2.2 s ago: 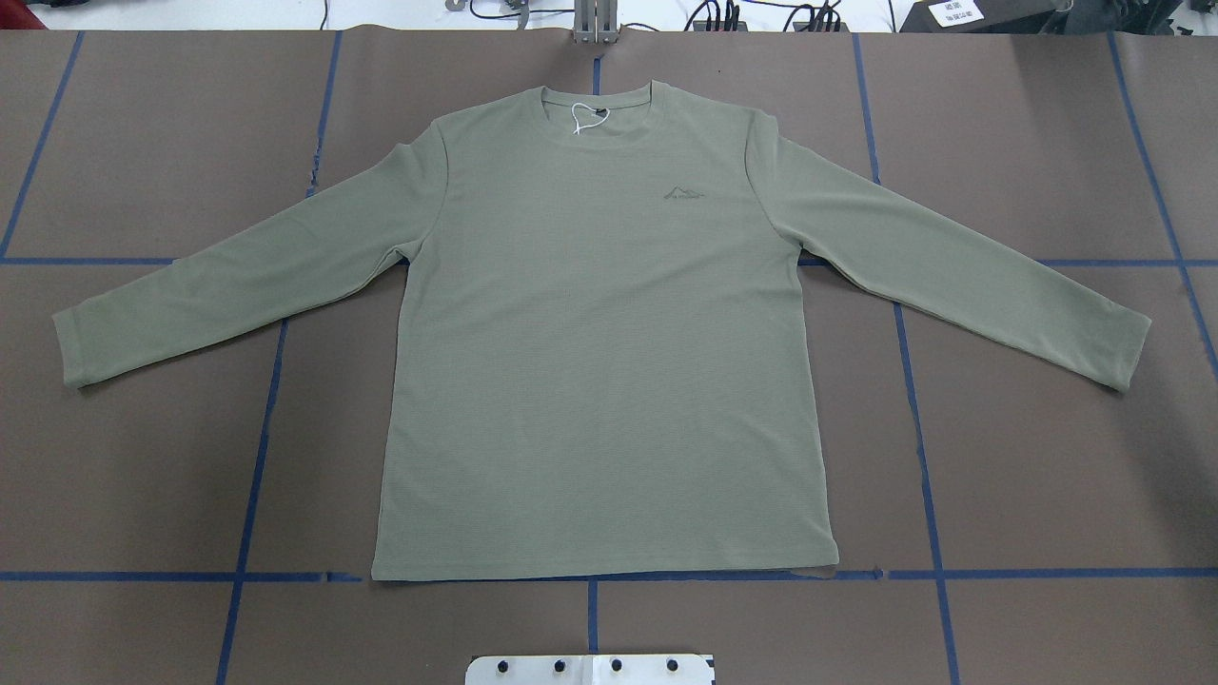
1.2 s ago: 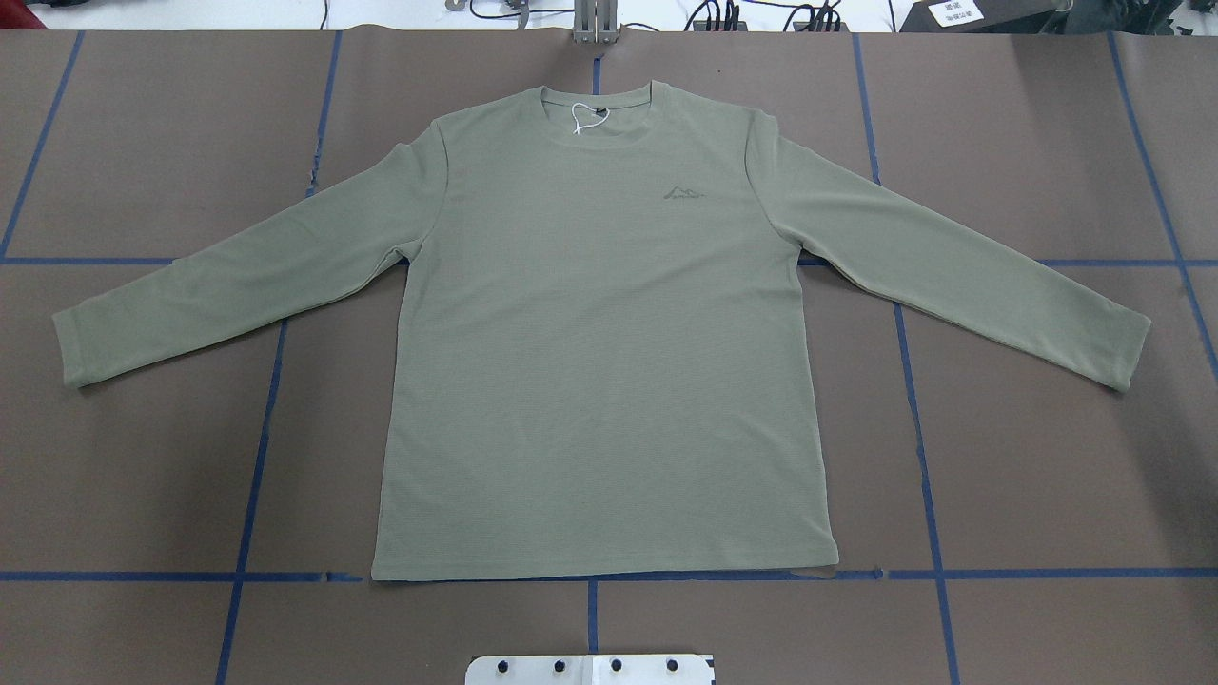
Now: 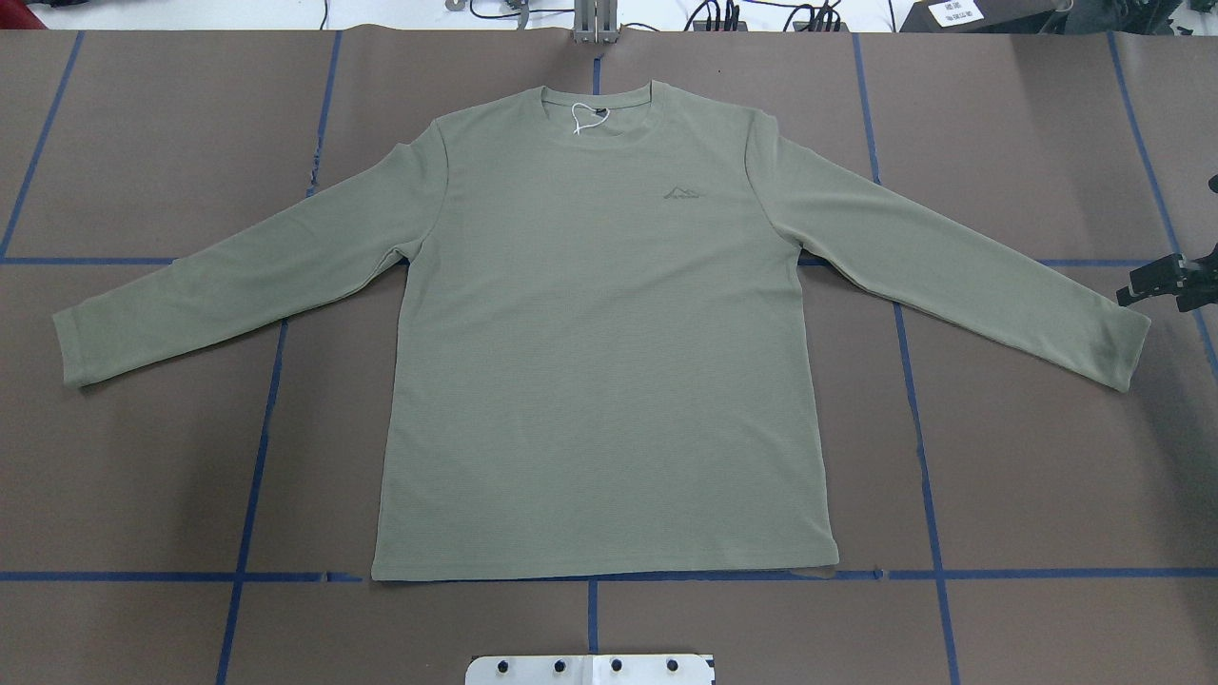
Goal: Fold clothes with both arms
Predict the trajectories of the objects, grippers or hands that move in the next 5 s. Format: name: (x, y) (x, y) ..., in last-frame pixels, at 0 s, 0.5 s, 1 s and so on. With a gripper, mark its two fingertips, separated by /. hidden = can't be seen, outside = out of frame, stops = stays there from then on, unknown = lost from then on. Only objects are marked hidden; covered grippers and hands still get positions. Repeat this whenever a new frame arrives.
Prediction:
green long-sleeve shirt: (601, 331) (601, 331) (601, 331) (599, 331) (592, 331) (586, 331) (577, 332) (565, 334) stops
robot's right gripper: (1119, 301)/(1174, 306) (1114, 313)/(1168, 318) (1118, 321)/(1162, 326) (1126, 322)/(1136, 323) (1111, 308)/(1112, 309) (1013, 259)/(1015, 259) (753, 176)/(755, 177) (530, 147)/(532, 148) (452, 184)/(454, 185) (427, 190)/(429, 192) (418, 184)/(422, 186)

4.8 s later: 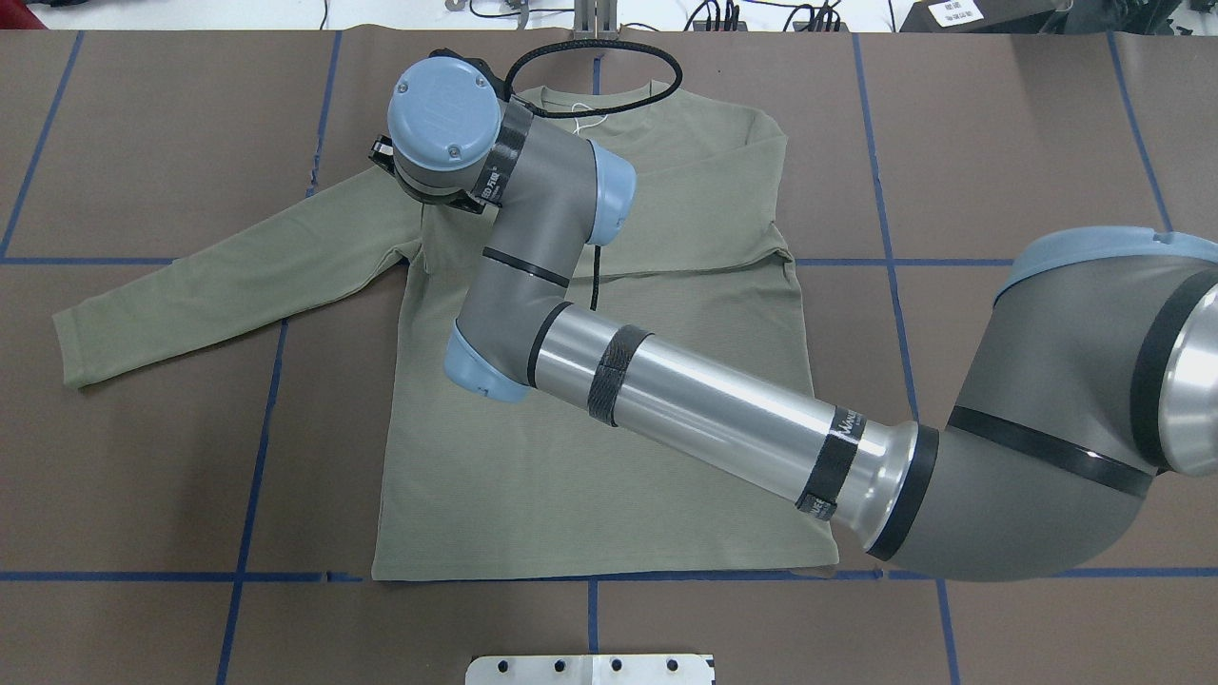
green long-sleeve shirt: (560, 335) (560, 335) (560, 335) (560, 335) (560, 335) (560, 335) (560, 335) (563, 335) (576, 336) (598, 339) (604, 342)
robot's left gripper: outside outside outside (15, 297)/(66, 295) (33, 309)/(80, 309) (44, 319)/(89, 320) (57, 323)/(86, 324) (91, 309)/(93, 309) (189, 256)/(191, 256) (523, 177)/(524, 176) (747, 161)/(749, 159)
robot's right gripper: (422, 189)/(425, 190) (395, 168)/(427, 189) (350, 130)/(417, 182) (429, 139)/(495, 190) (445, 145)/(511, 195) (448, 149)/(514, 197) (449, 149)/(515, 198) (453, 150)/(519, 199) (606, 179)/(672, 215) (783, 188)/(848, 211) (926, 215)/(988, 229)

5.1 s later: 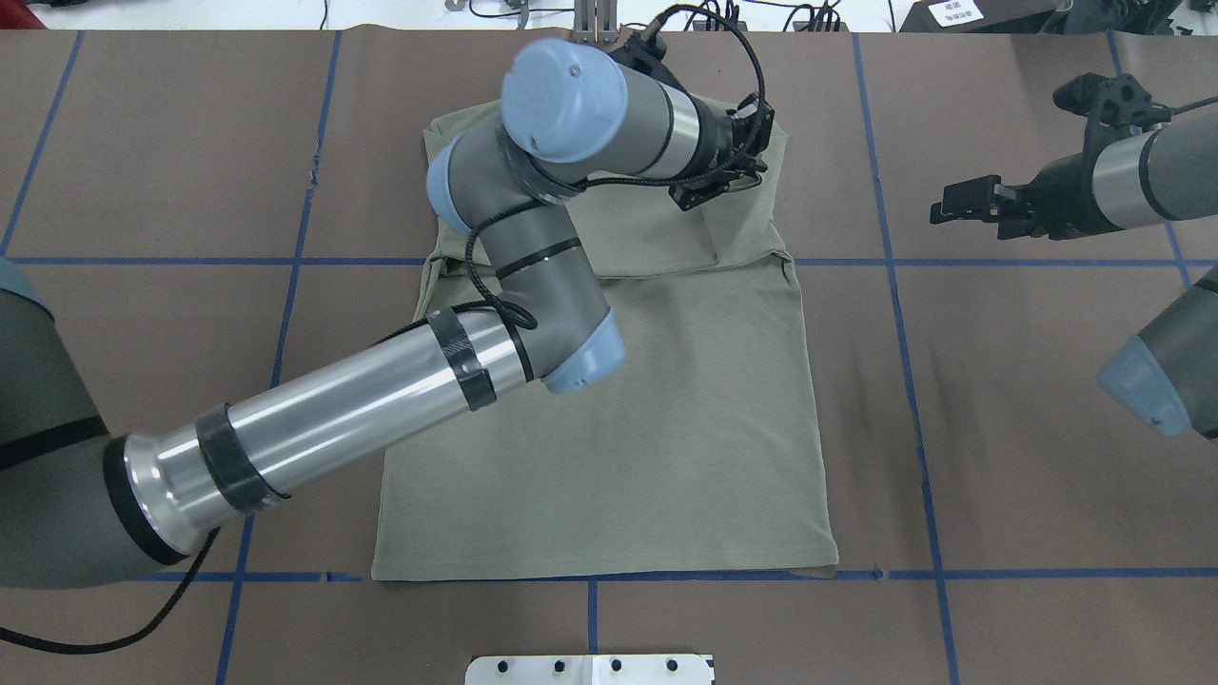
robot's left gripper: (754, 169)/(756, 168) (772, 216)/(786, 202) (777, 242)/(818, 203) (689, 276)/(729, 240) (548, 319)/(594, 291) (481, 337)/(527, 314) stops
robot's right gripper: (931, 216)/(994, 230) (947, 221)/(1010, 235) (945, 220)/(1006, 235) (901, 244)/(960, 272) (808, 336)/(865, 373) (776, 443)/(835, 478) (788, 489)/(843, 521) (795, 502)/(847, 534) (796, 516)/(847, 546) (798, 522)/(847, 551) (800, 527)/(847, 554)

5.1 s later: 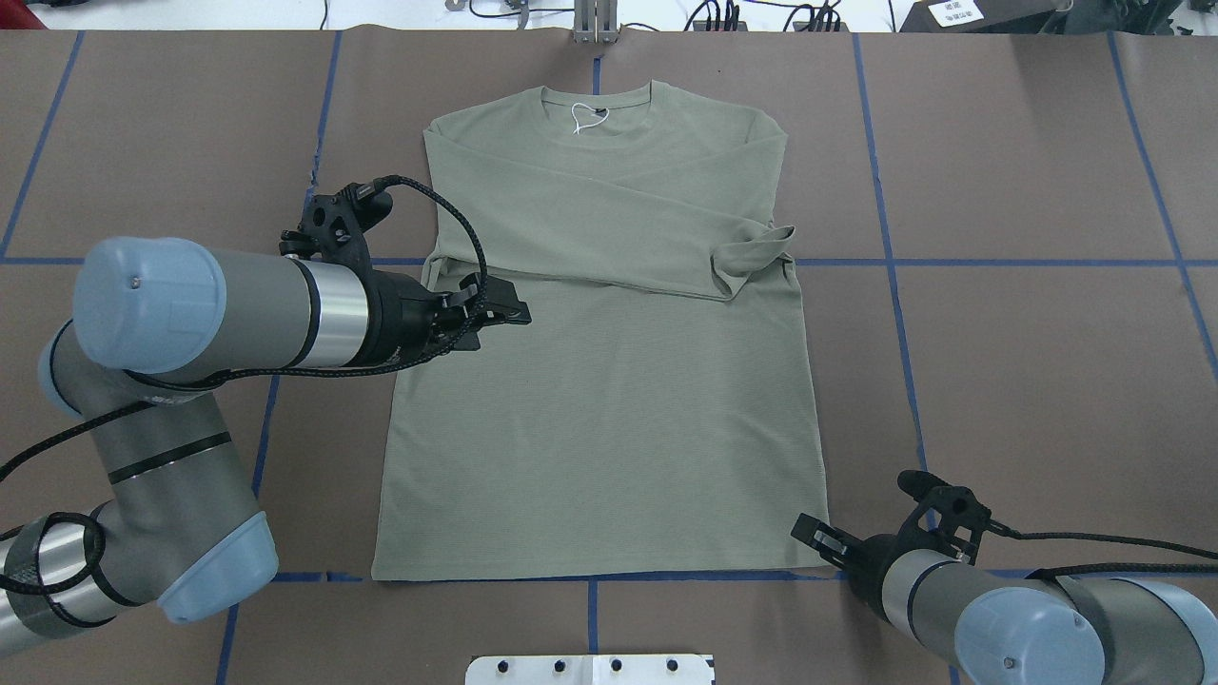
robot's left gripper: (479, 337)/(526, 313) (478, 336)/(525, 312) (478, 336)/(524, 311) (473, 338)/(520, 314) (421, 391)/(470, 369) (362, 514)/(413, 491) (357, 555)/(407, 531) (359, 558)/(406, 536) (367, 567)/(409, 548) (394, 560)/(396, 559) (399, 590)/(401, 589)
robot's right gripper: (800, 527)/(846, 554) (802, 535)/(847, 560) (811, 546)/(840, 562) (828, 561)/(829, 562) (840, 562)/(842, 563) (841, 564)/(843, 565) (843, 564)/(844, 565) (842, 565)/(844, 566) (841, 565)/(843, 566) (838, 566)/(840, 567) (829, 579)/(831, 580)

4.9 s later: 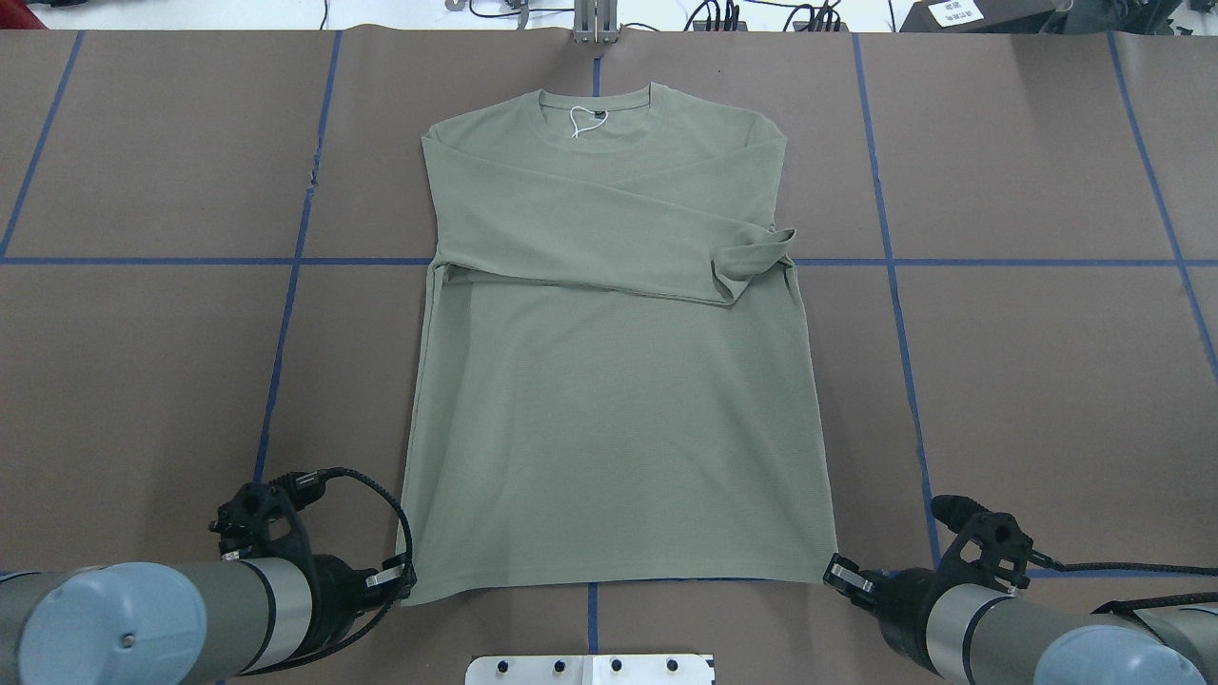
green long-sleeve shirt: (613, 348) (603, 372) (605, 324) (601, 286) (593, 259) (598, 252) stops
robot's left gripper: (401, 581)/(403, 581) (364, 619)/(367, 618) (397, 498)/(399, 497) (395, 312)/(397, 311) (374, 216)/(376, 215) (396, 184)/(397, 183) (394, 183)/(395, 182) (395, 181)/(396, 181) (394, 179)/(397, 177) (377, 187)/(406, 174) (380, 189)/(410, 175)
robot's right gripper: (830, 575)/(832, 576) (835, 573)/(837, 574) (839, 469)/(841, 470) (789, 303)/(791, 304) (802, 198)/(804, 199) (781, 161)/(783, 161) (783, 159)/(785, 160) (782, 160)/(783, 161) (777, 159)/(781, 161) (752, 151)/(785, 168) (761, 248)/(802, 273)

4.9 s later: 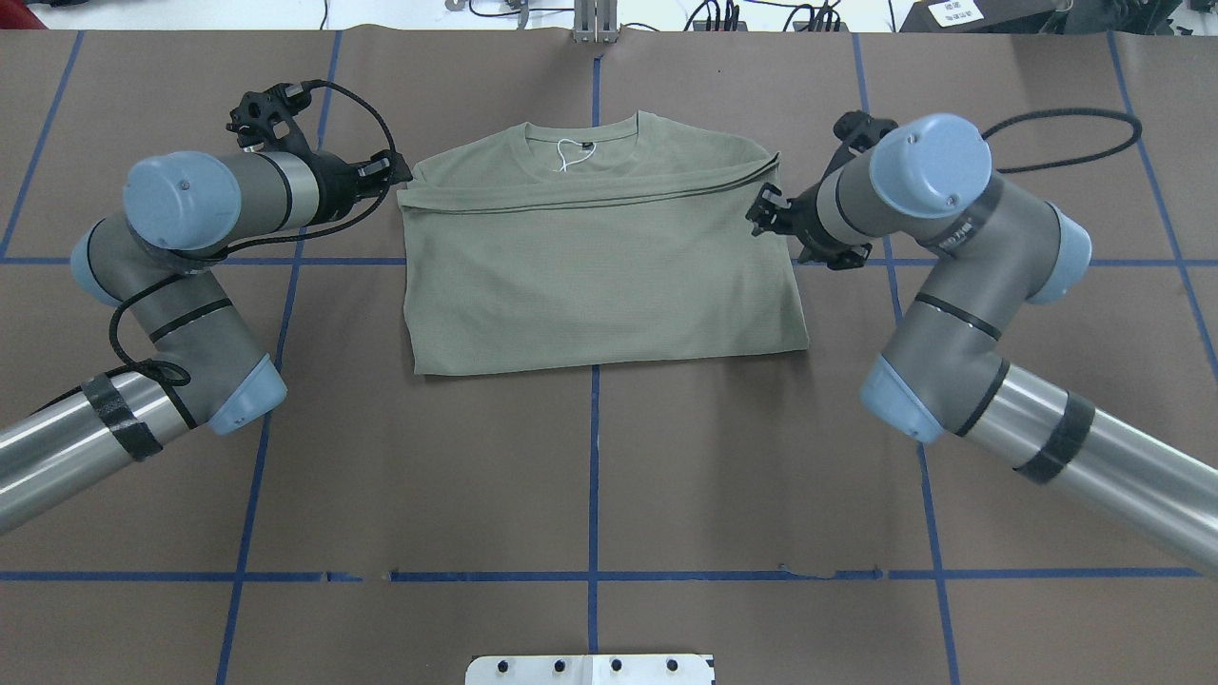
green long-sleeve shirt: (601, 247) (601, 247) (601, 247) (607, 257) (662, 342) (717, 428) (746, 480) (749, 501) stops
robot's left gripper: (378, 188)/(408, 174) (384, 194)/(414, 180) (383, 194)/(413, 181) (382, 194)/(413, 181) (385, 194)/(415, 180) (396, 217)/(426, 200) (408, 262)/(440, 239) (445, 328)/(478, 302) (485, 428)/(524, 403) (495, 458)/(533, 435) (494, 452)/(531, 431)
robot's right gripper: (757, 228)/(799, 252) (784, 295)/(831, 327) (777, 319)/(815, 348) (794, 336)/(797, 338) (843, 388)/(844, 389) (882, 561)/(884, 562) outside outside (844, 493)/(912, 555) (838, 445)/(900, 505) (840, 444)/(901, 504)

